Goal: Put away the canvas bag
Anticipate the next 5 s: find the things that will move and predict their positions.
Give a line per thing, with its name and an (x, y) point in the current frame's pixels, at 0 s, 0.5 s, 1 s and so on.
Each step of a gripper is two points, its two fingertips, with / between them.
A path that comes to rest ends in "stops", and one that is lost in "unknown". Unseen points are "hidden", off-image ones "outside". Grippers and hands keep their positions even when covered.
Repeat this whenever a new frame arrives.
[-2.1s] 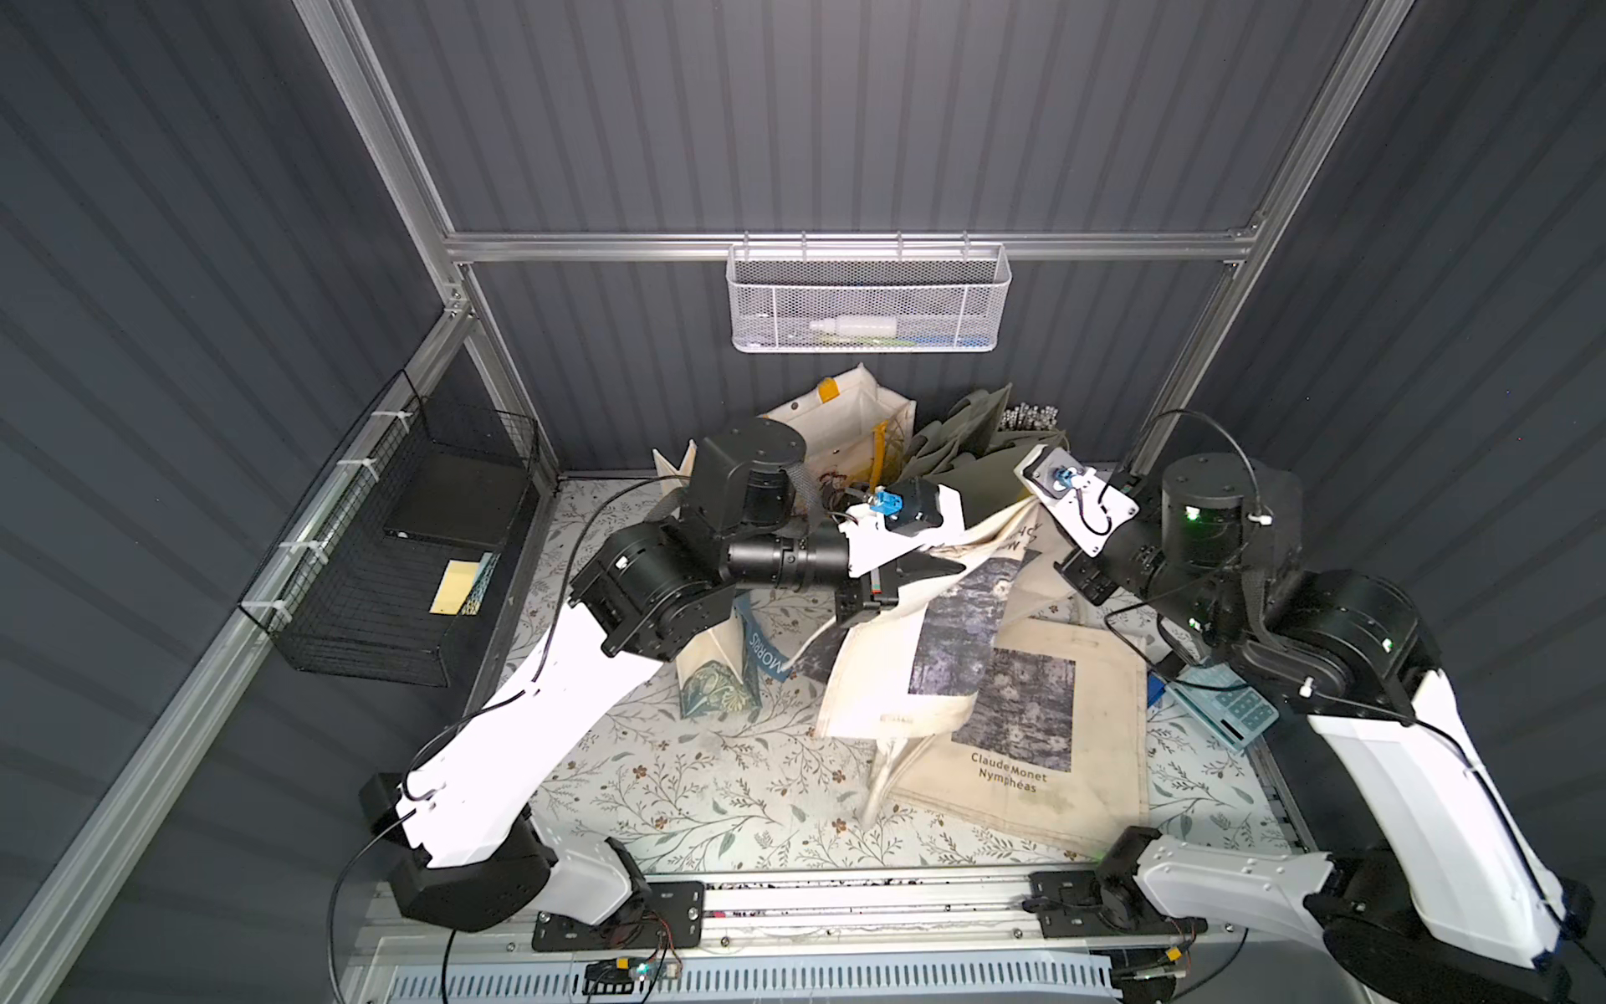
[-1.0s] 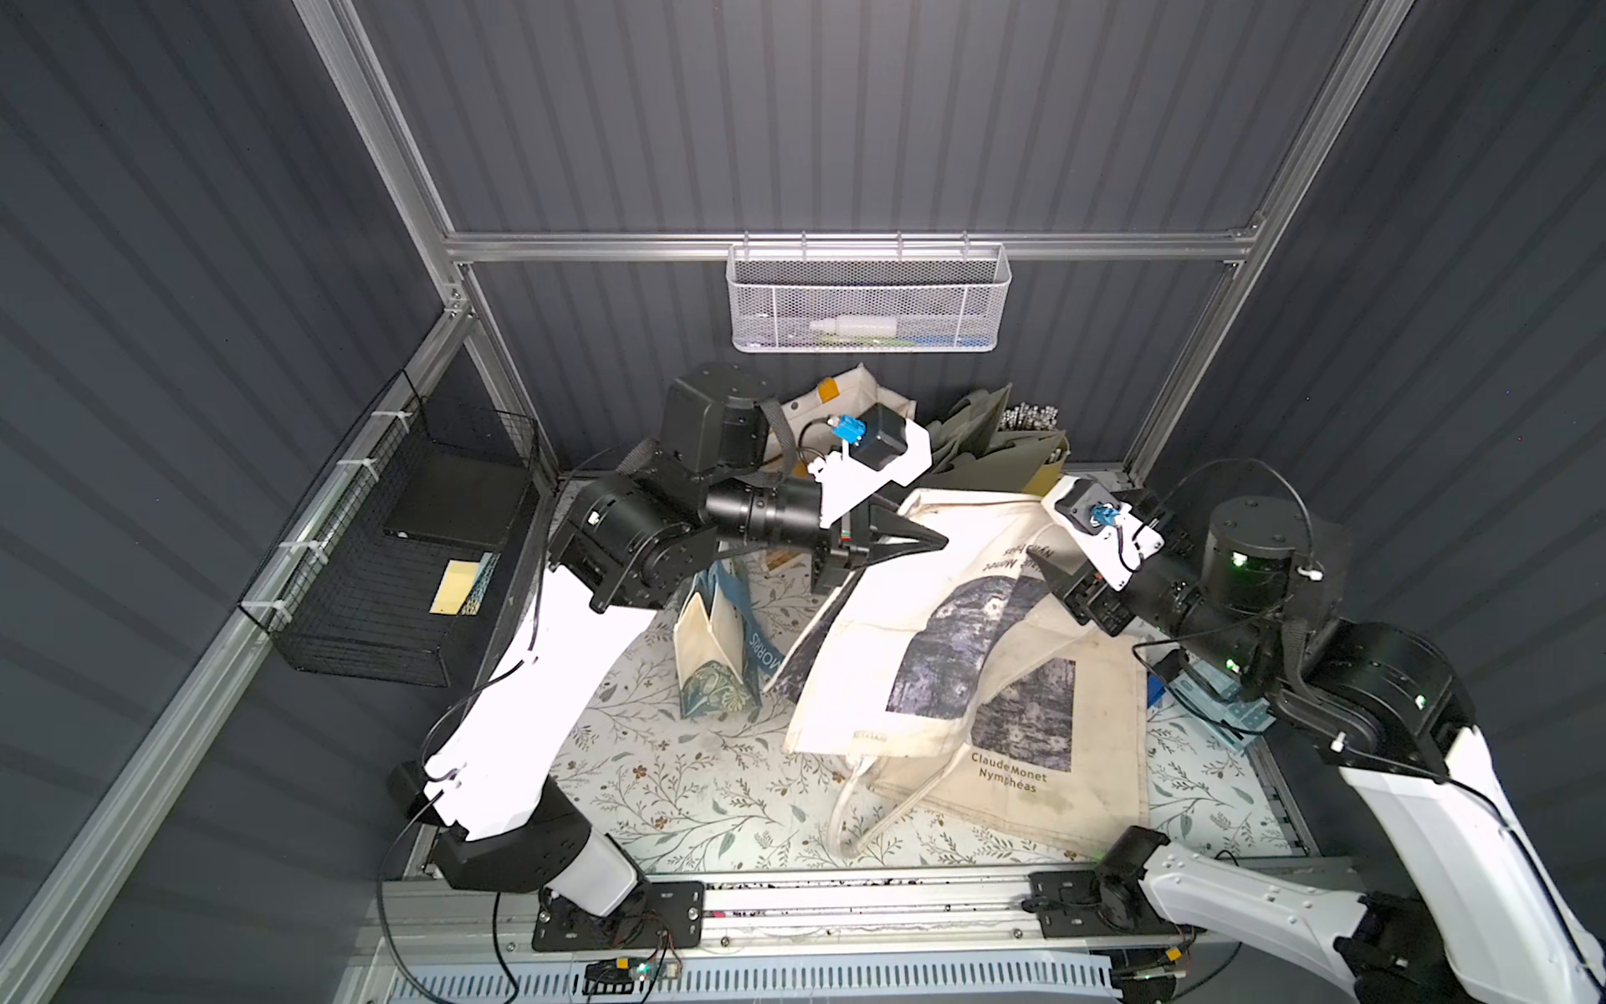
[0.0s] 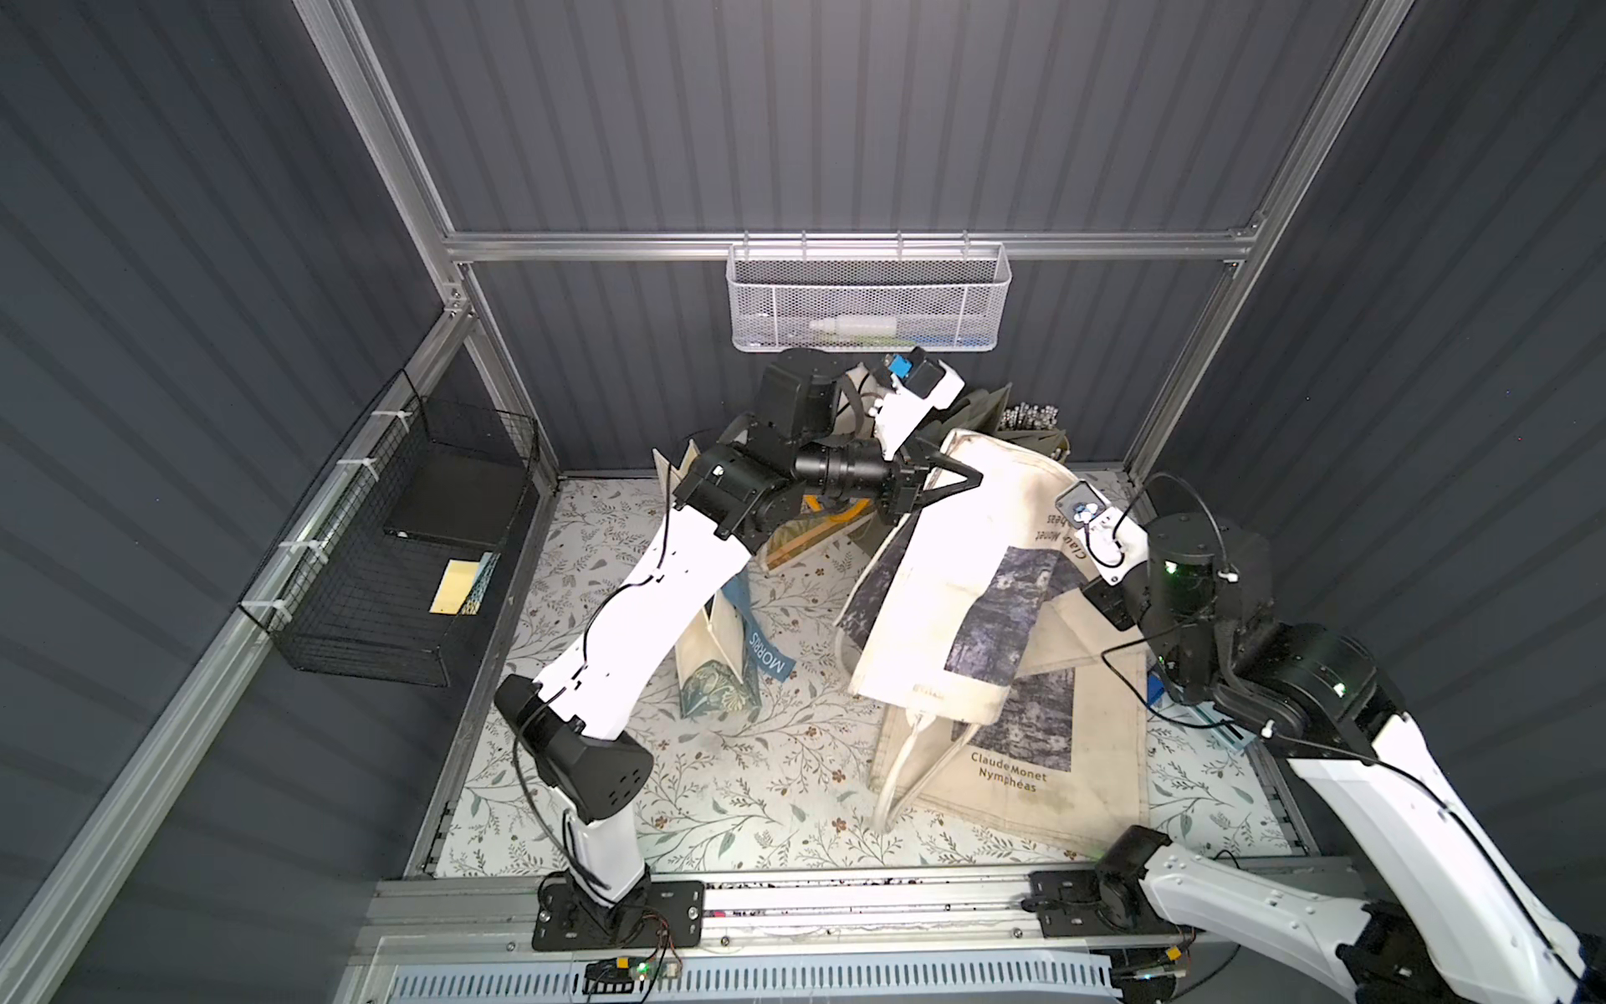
cream Monet canvas bag: (974, 582) (1041, 522) (1107, 522) (1133, 489) (1139, 472) (1142, 463) (1121, 524) (1099, 588) (1060, 622) (1030, 684) (1011, 720)
cream Monet canvas bag: (1014, 723) (1014, 723) (1014, 723) (1014, 723) (1014, 723) (1014, 723) (1014, 723) (1012, 723) (1003, 723) (988, 726) (979, 728)
robot's left gripper: (973, 474)/(975, 477) (1012, 417)/(1015, 420) (1045, 411)/(1048, 414) (1052, 371)/(1055, 374) (1050, 381)/(1053, 386) (1041, 349)/(1045, 353) (1033, 448)/(1035, 453) (1020, 508)/(1022, 513) (978, 550)/(979, 554) (946, 640)/(947, 645) (913, 699)/(921, 748)
robot's right gripper: (1113, 528)/(1118, 525) (1184, 487)/(1190, 485) (1209, 494)/(1215, 491) (1227, 431)/(1233, 430) (1214, 451)/(1220, 450) (1221, 394)/(1227, 393) (1193, 506)/(1198, 505) (1180, 565)/(1186, 563) (1201, 583)/(1238, 573) (1186, 533)/(1228, 523) (1126, 549)/(1161, 536)

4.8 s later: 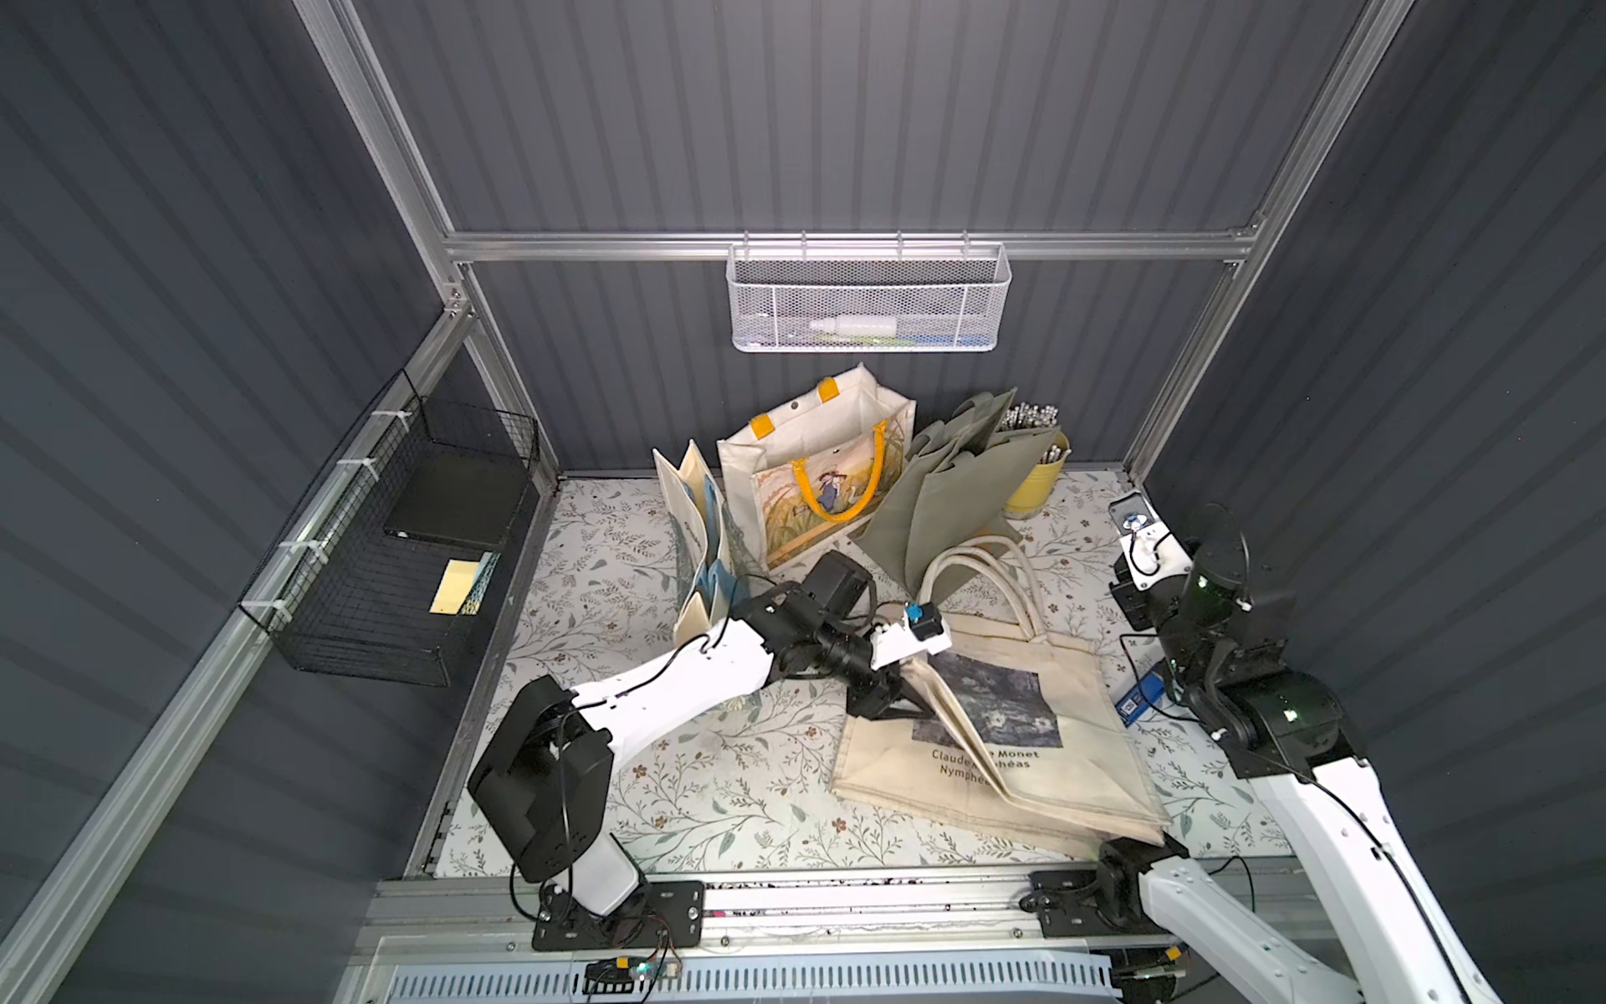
cream Monet canvas bag: (1011, 720) (1009, 719) (1003, 703) (973, 720) (956, 739) (956, 740) (954, 740) (974, 746) (973, 746) (967, 743) (960, 741)
robot's left gripper: (928, 688)/(931, 715) (906, 658)/(922, 724) (858, 589)/(904, 638) (861, 545)/(906, 594) (828, 613)/(877, 613) (825, 662)/(876, 650) (858, 664)/(883, 654) (925, 656)/(927, 657) (874, 658)/(883, 658) (848, 641)/(894, 649) (901, 672)/(942, 687)
robot's right gripper: (1134, 543)/(1169, 530) (1110, 571)/(1142, 557) (1076, 575)/(1107, 563) (1032, 625)/(1056, 610) (1028, 630)/(1054, 615) (1018, 616)/(1045, 603) (1026, 607)/(1053, 595) (1029, 611)/(1056, 599) (1038, 608)/(1066, 598) (1049, 607)/(1079, 598) (1078, 597)/(1110, 591)

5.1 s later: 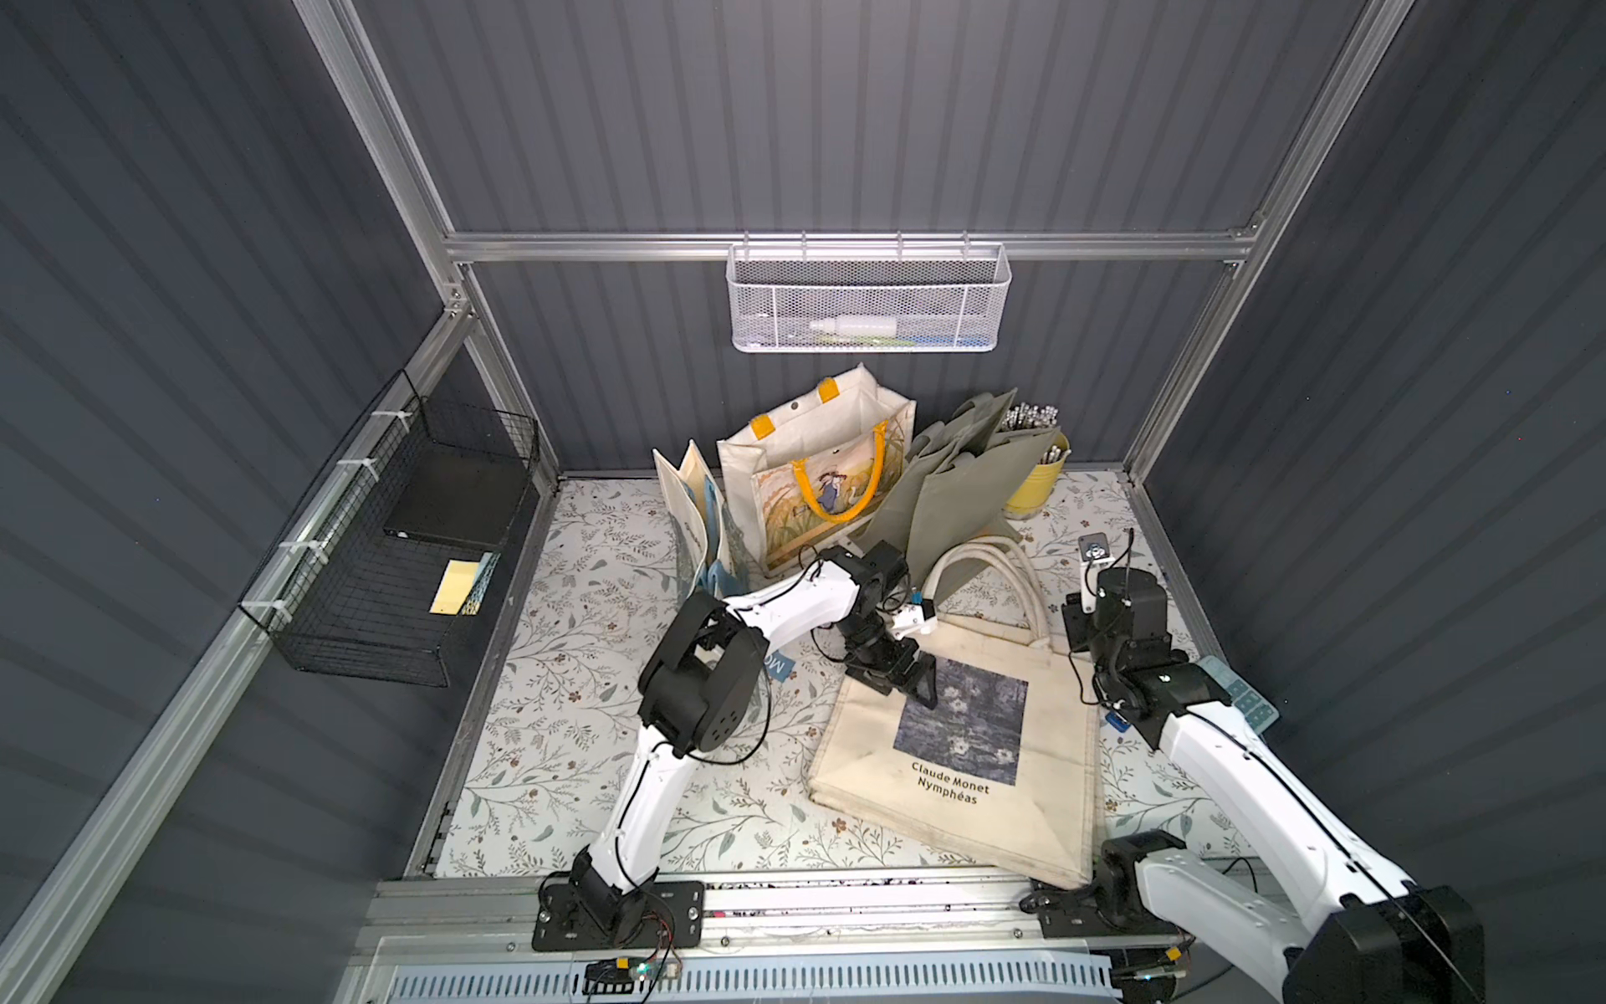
olive green canvas bag: (954, 489) (954, 489) (954, 489) (954, 489) (954, 489) (955, 489) (963, 488) (976, 479) (995, 454) (1015, 409) (1039, 367)
robot's left gripper: (890, 692)/(933, 705) (900, 693)/(947, 699) (916, 633)/(961, 665) (889, 499)/(936, 541) (881, 473)/(925, 512) (911, 481)/(942, 510) (939, 478)/(941, 480) (965, 471)/(967, 473) (968, 437)/(971, 439) (970, 410)/(973, 412) (977, 363)/(980, 365)
robot's right gripper: (1085, 593)/(1118, 588) (1092, 588)/(1126, 584) (1090, 588)/(1124, 584) (1085, 586)/(1119, 583) (1078, 588)/(1112, 584) (1074, 591)/(1107, 586) (1053, 599)/(1083, 591) (1008, 628)/(1030, 613) (986, 648)/(1005, 630) (982, 664)/(998, 645) (974, 664)/(988, 646)

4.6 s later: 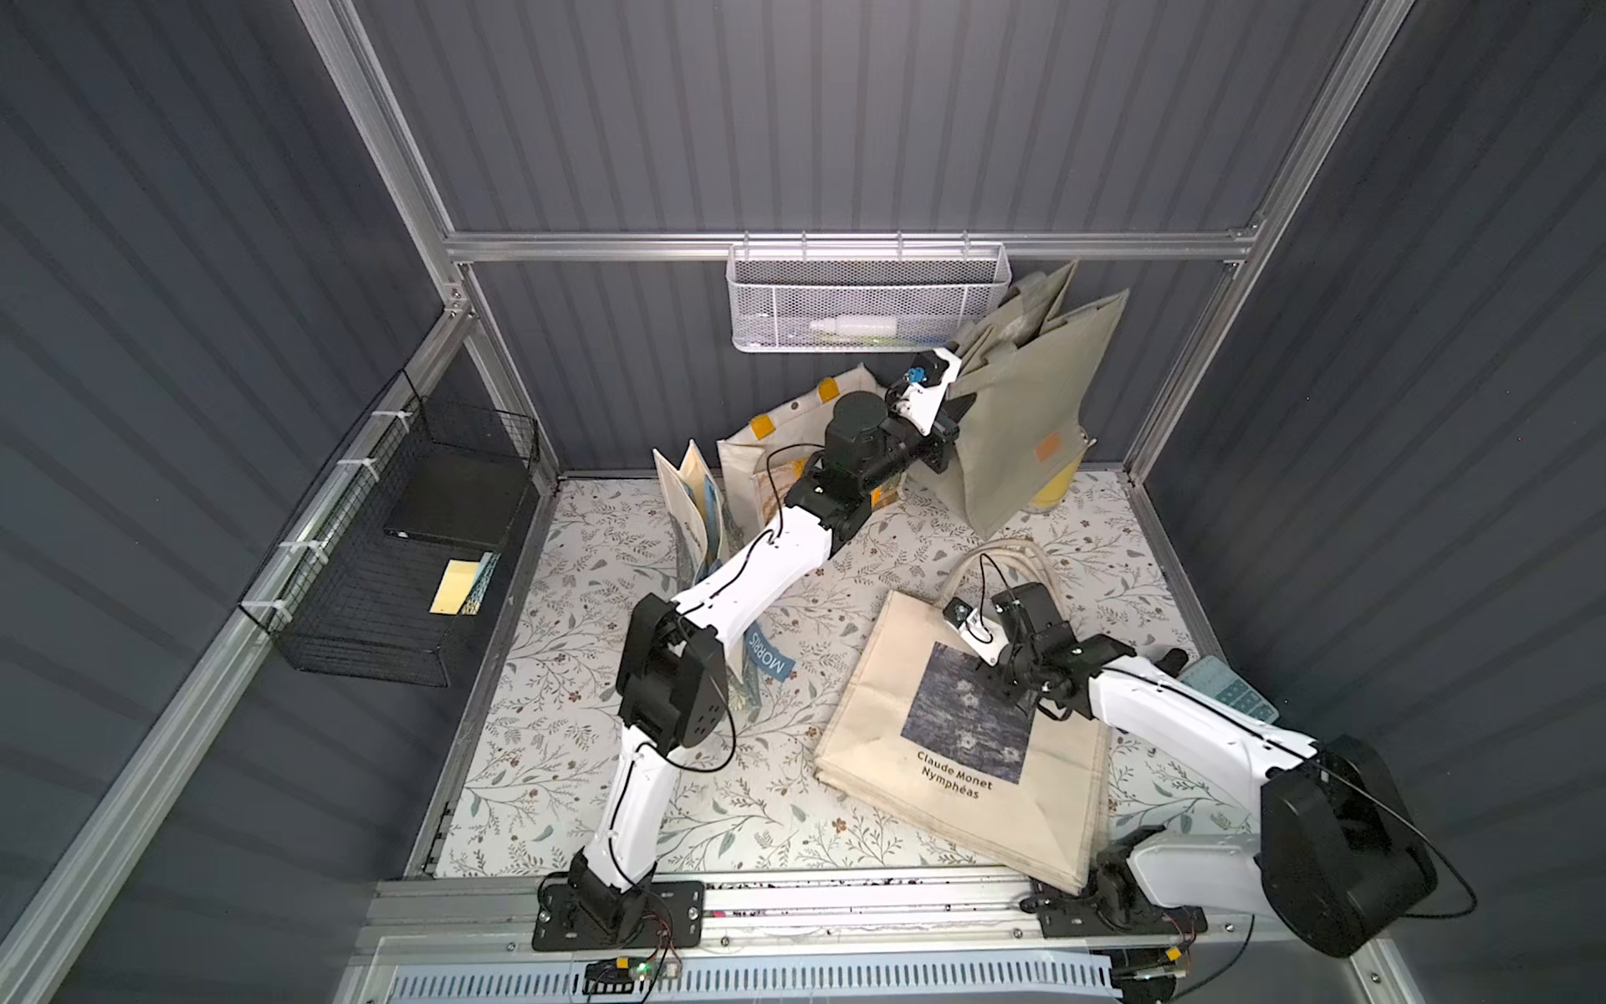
cream Monet canvas bag: (964, 733) (966, 733) (969, 694) (971, 670) stops
cream Monet canvas bag: (969, 733) (969, 733) (972, 698) (974, 678) stops
olive green canvas bag: (1019, 399) (1044, 359) (1034, 356) (1009, 362) (980, 383) (963, 418) (937, 477) (937, 558) (934, 628) (931, 648) (924, 648)
robot's left gripper: (972, 394)/(975, 396) (974, 366)/(977, 369) (953, 365)/(956, 368) (946, 388)/(950, 391) (898, 362)/(901, 365) (873, 369)/(875, 372) (869, 423)/(870, 425) (874, 493)/(874, 496) (909, 589)/(909, 593) (903, 588)/(902, 592) (921, 593)/(920, 598)
robot's right gripper: (982, 667)/(997, 648) (971, 661)/(985, 643) (980, 610)/(994, 594) (979, 569)/(997, 553) (997, 604)/(1040, 575) (1053, 541)/(1107, 516) (1058, 514)/(1103, 481) (1057, 495)/(1103, 459) (1003, 537)/(1046, 475) (1016, 590)/(1057, 523) (981, 630)/(1014, 553)

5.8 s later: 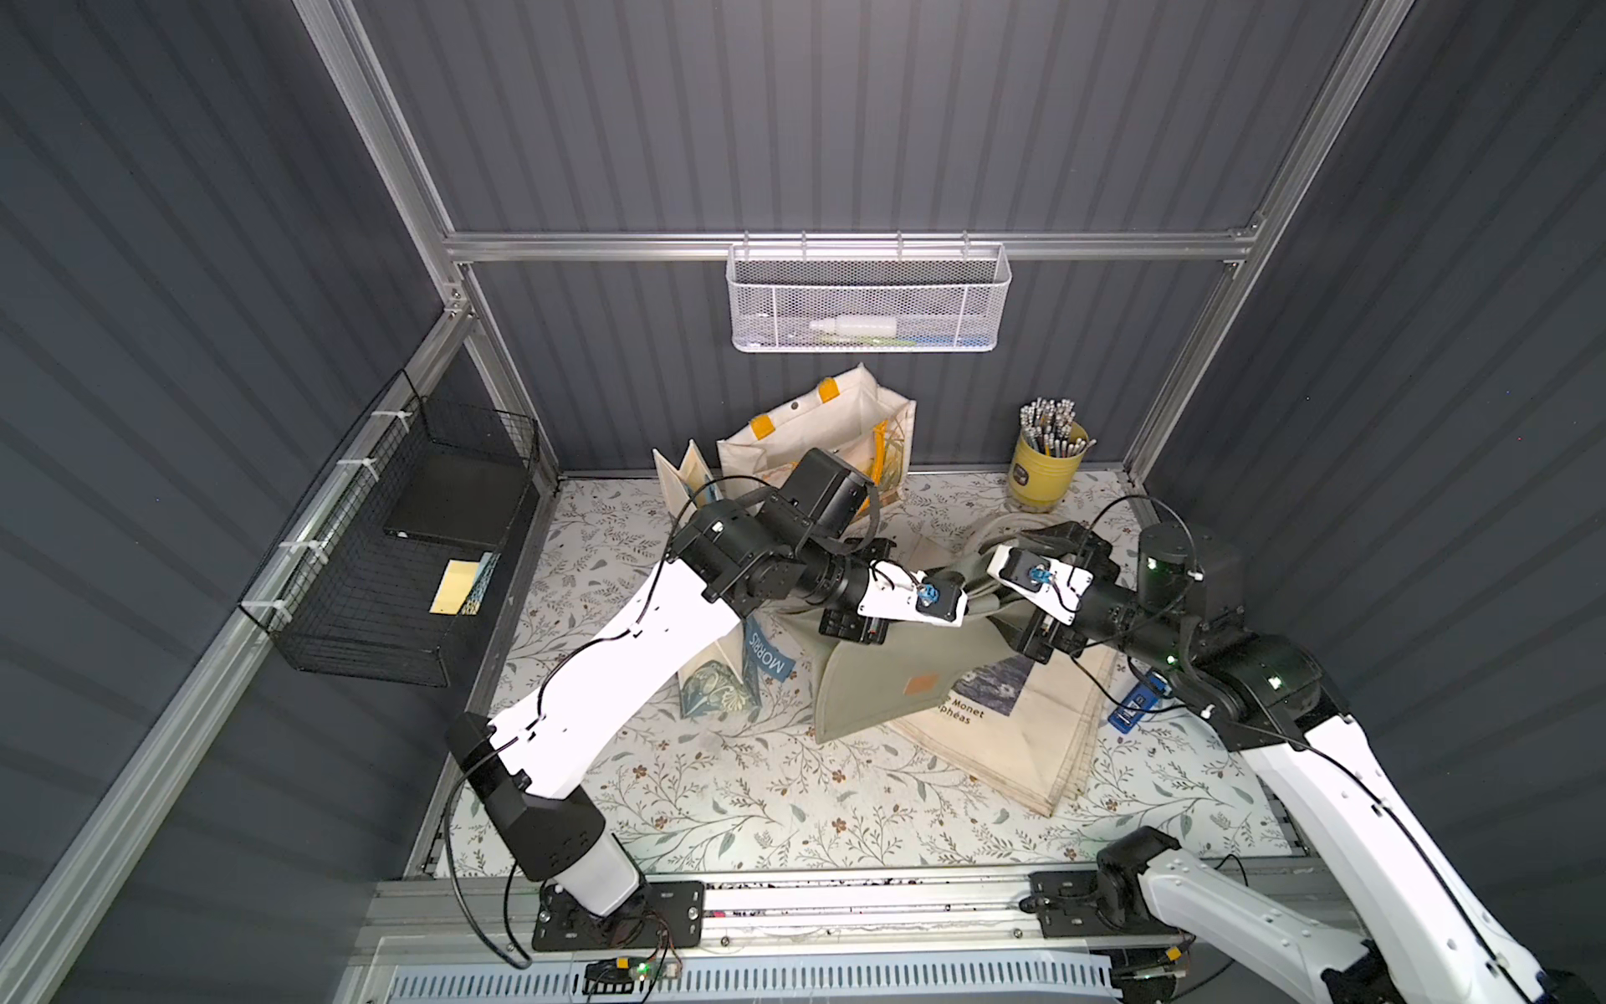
olive green canvas bag: (913, 648) (908, 653) (903, 660) (901, 658) (903, 655) (913, 646) (917, 634) (914, 619) (910, 604) stops
robot's left gripper: (921, 616)/(920, 621) (925, 635)/(923, 639) (921, 639)/(919, 643) (917, 646)/(915, 651) (916, 653)/(913, 657) (950, 591)/(920, 666) (977, 525)/(966, 614) (980, 532)/(976, 616) (969, 538)/(967, 585) (963, 558)/(962, 567) (924, 529)/(924, 537)
robot's right gripper: (988, 610)/(1025, 534) (985, 620)/(1006, 562) (985, 611)/(991, 594) (980, 634)/(1010, 565) (978, 650)/(995, 600) (988, 619)/(990, 614) (976, 595)/(978, 590) (980, 586)/(982, 581) (984, 590)/(986, 586) (980, 583)/(982, 578) (978, 574)/(1010, 531)

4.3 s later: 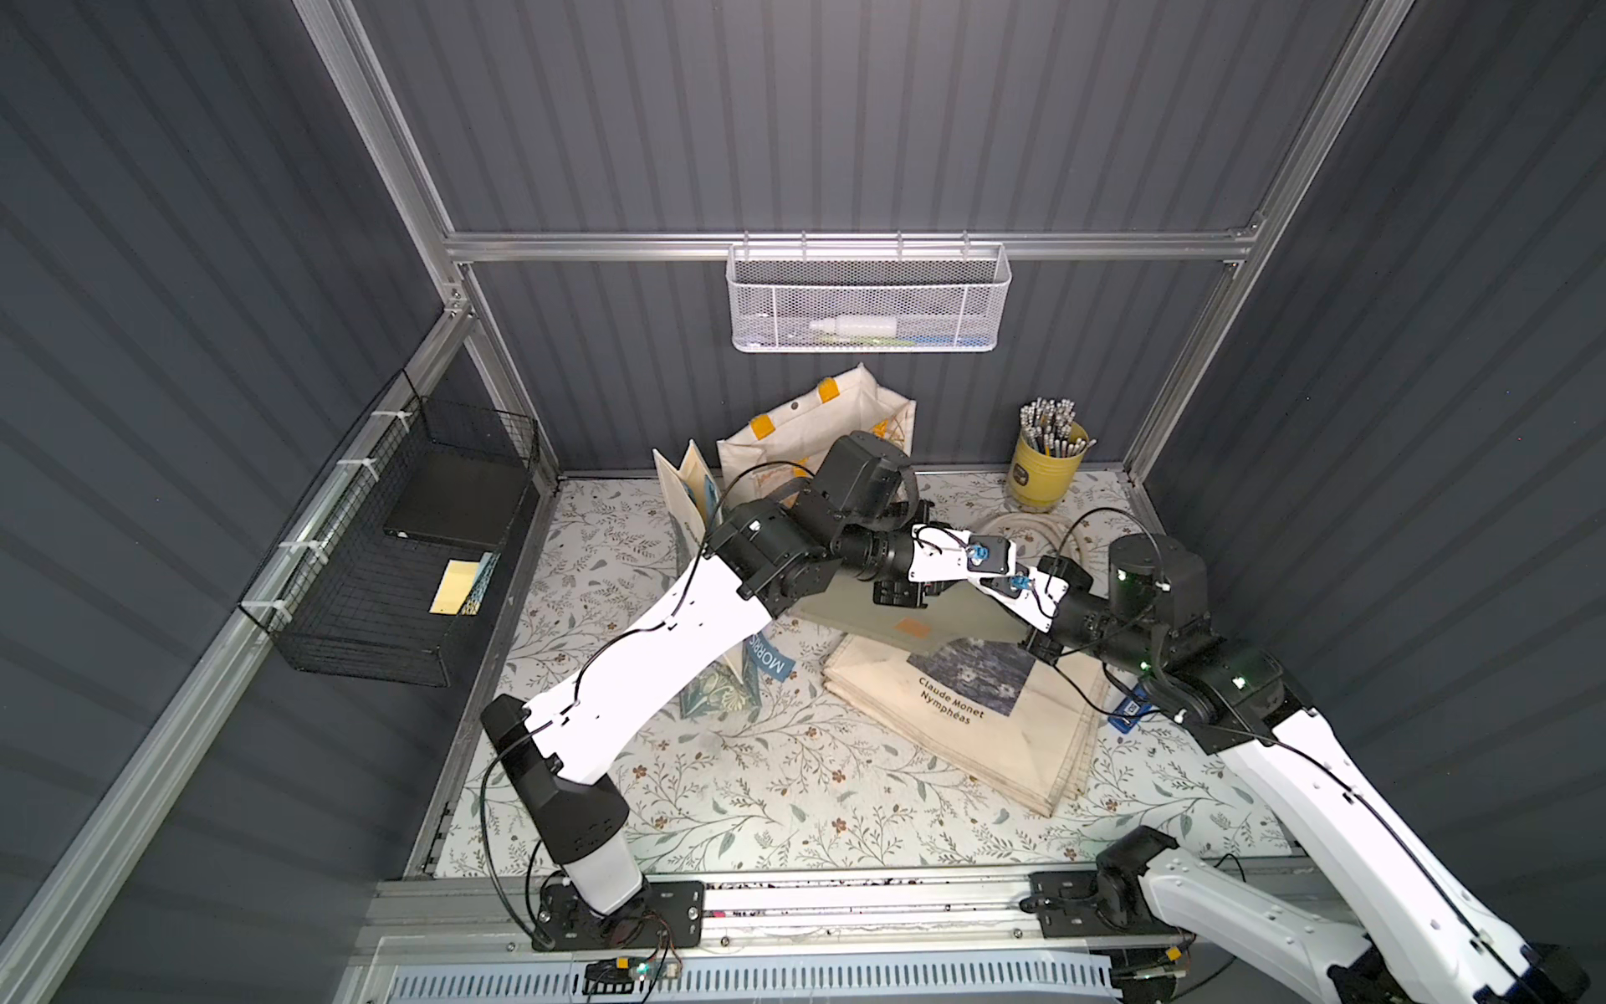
olive green canvas bag: (908, 595) (904, 605) (905, 581) (922, 558) (932, 524) (947, 544) (949, 556) (940, 563) (938, 587) (934, 600) (934, 602)
robot's left gripper: (966, 552)/(964, 572) (950, 546)/(949, 554) (915, 509)/(916, 518) (910, 489)/(912, 498) (875, 439)/(877, 448) (882, 455)/(882, 463) (877, 456)/(876, 464) (875, 464)/(875, 472) (896, 508)/(896, 516) (898, 525)/(897, 534) (895, 508)/(895, 519)
robot's right gripper: (982, 586)/(984, 582) (972, 582)/(987, 556) (1004, 568)/(1047, 520) (1033, 590)/(1093, 540) (1030, 602)/(1085, 556) (1025, 590)/(1074, 540) (1037, 588)/(1096, 530) (1051, 549)/(1111, 484) (1044, 537)/(1099, 476) (1022, 566)/(1059, 514) (1027, 553)/(1029, 551)

